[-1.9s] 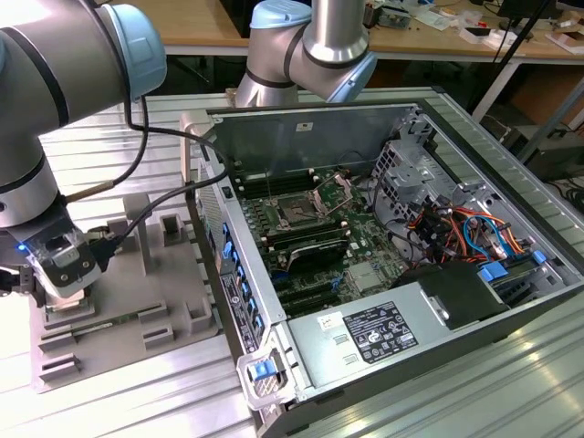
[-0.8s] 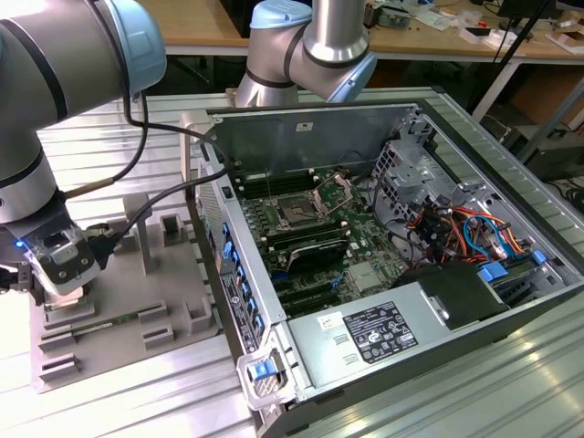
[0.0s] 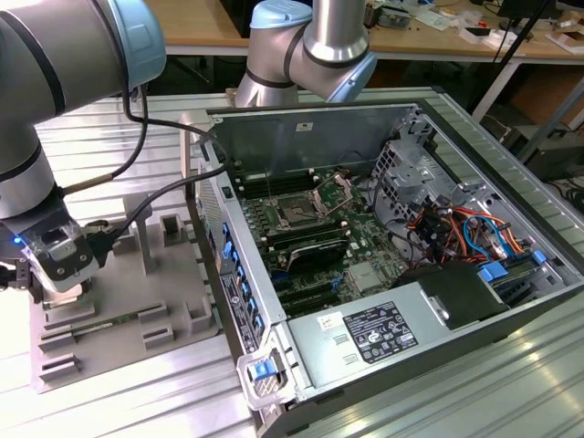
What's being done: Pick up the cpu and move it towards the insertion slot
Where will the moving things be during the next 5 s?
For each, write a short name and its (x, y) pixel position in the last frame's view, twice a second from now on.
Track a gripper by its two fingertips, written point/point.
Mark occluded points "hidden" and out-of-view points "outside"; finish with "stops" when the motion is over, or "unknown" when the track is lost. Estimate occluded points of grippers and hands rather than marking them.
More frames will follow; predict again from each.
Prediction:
silver CPU chip: (62, 293) (61, 291) (60, 290) (59, 289) (58, 288) (57, 287) (56, 285) (55, 284) stops
gripper: (81, 283)/(42, 293) (81, 281)/(41, 292) (80, 280)/(40, 290) (79, 279)/(39, 289) (79, 277)/(38, 287) (78, 275)/(37, 285) (77, 274)/(36, 284) (76, 272)/(35, 282) (76, 271)/(34, 281) stops

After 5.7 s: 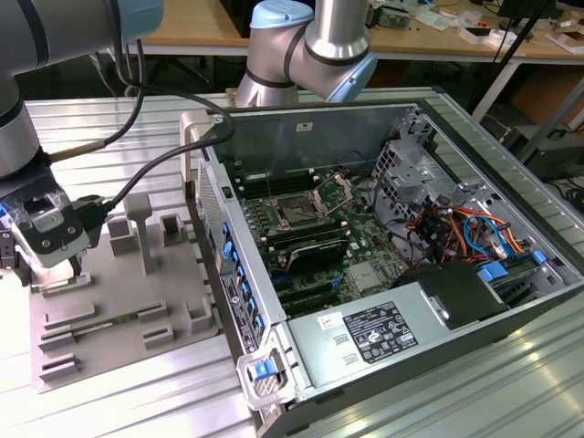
silver CPU chip: (52, 278) (51, 276) (49, 275) (48, 273) (47, 271) (46, 268) (44, 266) (42, 263) (41, 261) stops
gripper: (73, 265)/(30, 275) (72, 263)/(29, 274) (71, 261)/(28, 271) (70, 259)/(26, 269) (69, 257)/(25, 267) (68, 254)/(23, 264) (67, 252)/(22, 262) (66, 250)/(20, 260) (65, 248)/(19, 258) stops

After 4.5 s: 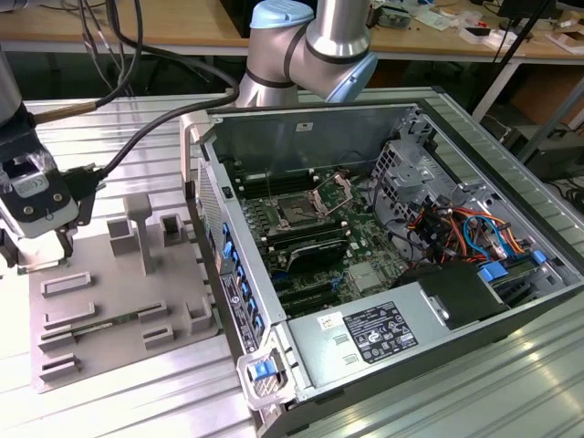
silver CPU chip: (40, 259) (39, 257) (38, 256) (37, 254) (36, 252) (35, 250) (33, 247) (28, 239) (25, 236) (24, 233) (22, 230)
gripper: (65, 246)/(18, 256) (64, 244)/(17, 254) (63, 242)/(16, 252) (62, 240)/(14, 250) (61, 239)/(13, 249) (60, 237)/(12, 247) (60, 235)/(11, 245) (57, 230)/(7, 239) (54, 222)/(3, 232) (53, 220)/(2, 230) (52, 218)/(0, 228)

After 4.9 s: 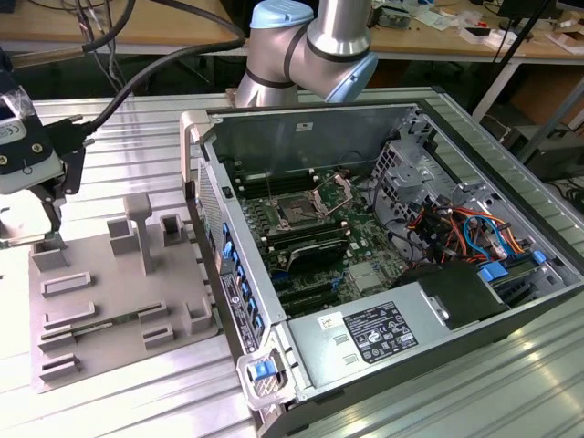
silver CPU chip: (23, 231) (21, 227) (19, 224) (17, 220) (16, 216) (15, 213) (13, 209) (11, 206) (10, 202) (9, 200) (7, 197)
gripper: (53, 219)/(1, 229) (51, 215)/outside (50, 213)/outside (48, 209)/outside (47, 206)/outside (45, 201)/outside (44, 199)/outside (42, 195)/outside (41, 193)/outside (40, 190)/outside (39, 188)/outside

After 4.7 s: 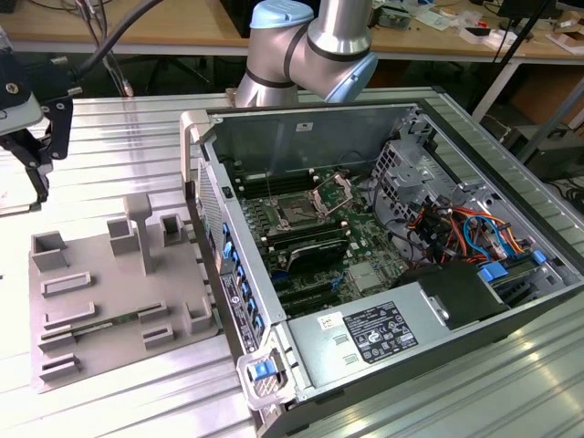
silver CPU chip: (8, 199) (6, 196) (5, 193) (3, 190) (2, 185) (1, 182) (1, 179) (0, 176) (0, 173) stops
gripper: (40, 189)/outside (38, 186)/outside (37, 183)/outside (36, 180)/outside (34, 177)/outside (33, 174)/outside (32, 171)/outside (31, 169)/outside (29, 165)/outside (28, 163)/outside (27, 161)/outside

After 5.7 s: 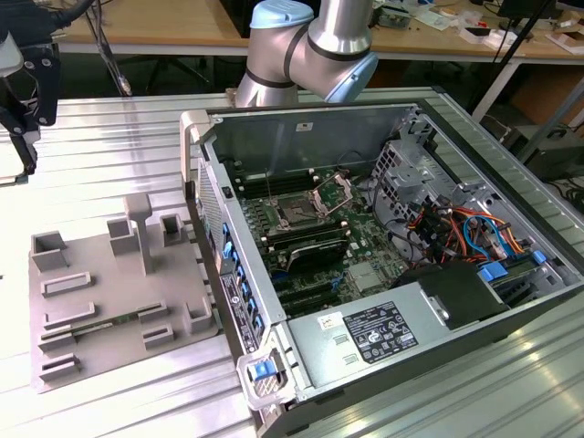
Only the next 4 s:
silver CPU chip: (0, 169) (0, 168) (4, 167) (10, 166) (17, 165) (25, 165) (32, 163) (39, 162) (45, 162)
gripper: (27, 161)/outside (31, 160)/outside (35, 160)/outside (43, 159)/outside (49, 159)/outside (55, 158)/outside (63, 158)/(3, 165) (71, 157)/(12, 165) (77, 156)/(19, 164)

